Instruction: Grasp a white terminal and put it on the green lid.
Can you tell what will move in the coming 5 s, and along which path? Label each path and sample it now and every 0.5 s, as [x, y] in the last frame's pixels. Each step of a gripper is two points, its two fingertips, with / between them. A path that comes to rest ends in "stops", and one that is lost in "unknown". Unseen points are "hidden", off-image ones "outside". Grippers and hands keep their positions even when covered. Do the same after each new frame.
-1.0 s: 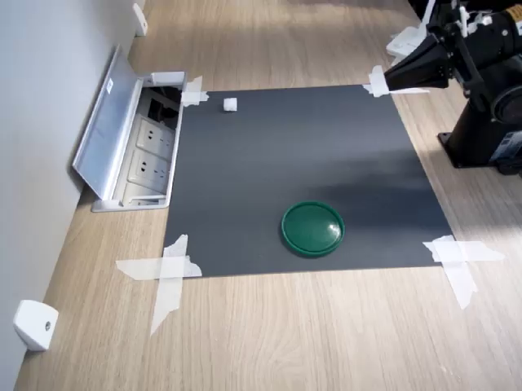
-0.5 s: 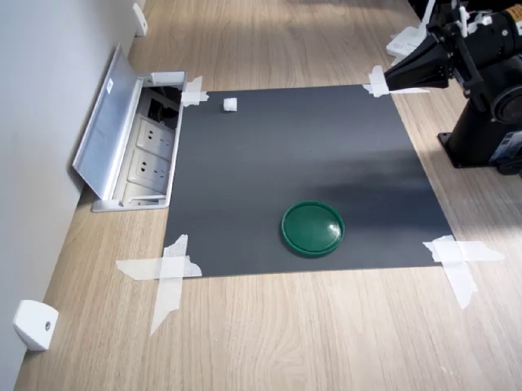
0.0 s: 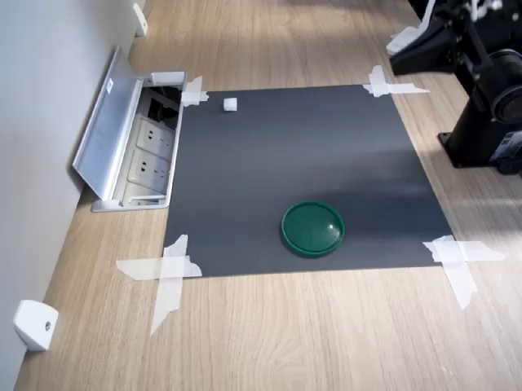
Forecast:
white terminal block: [230, 104] [230, 104] [230, 104] [230, 104] [230, 104] [230, 104] [230, 104] [230, 104] [228, 103] [225, 100] [222, 97]
gripper: [390, 74]/[390, 74] [360, 38]/[360, 38] [311, 36]/[311, 35] [285, 22]/[276, 2] [240, 29]/[239, 11] [228, 72]/[226, 53] [228, 104]/[225, 85] [229, 108]/[227, 88] [231, 117]/[229, 96] [230, 115]/[229, 99] [222, 103]/[219, 92]

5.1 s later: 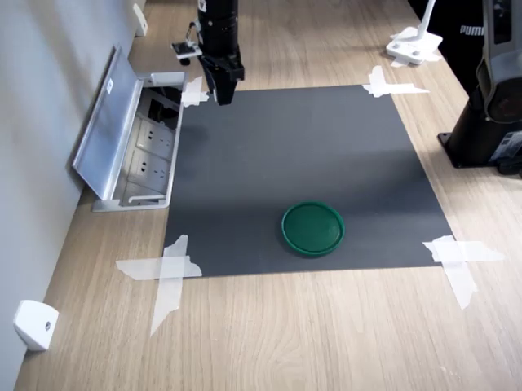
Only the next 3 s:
white terminal block: [221, 96] [256, 144] [307, 201] [310, 218] [307, 220] stops
gripper: [222, 104]/[216, 93] [257, 145]/[238, 134] [324, 212]/[300, 203] [319, 222]/[296, 213] [326, 226]/[292, 211] [331, 179]/[291, 157] outside

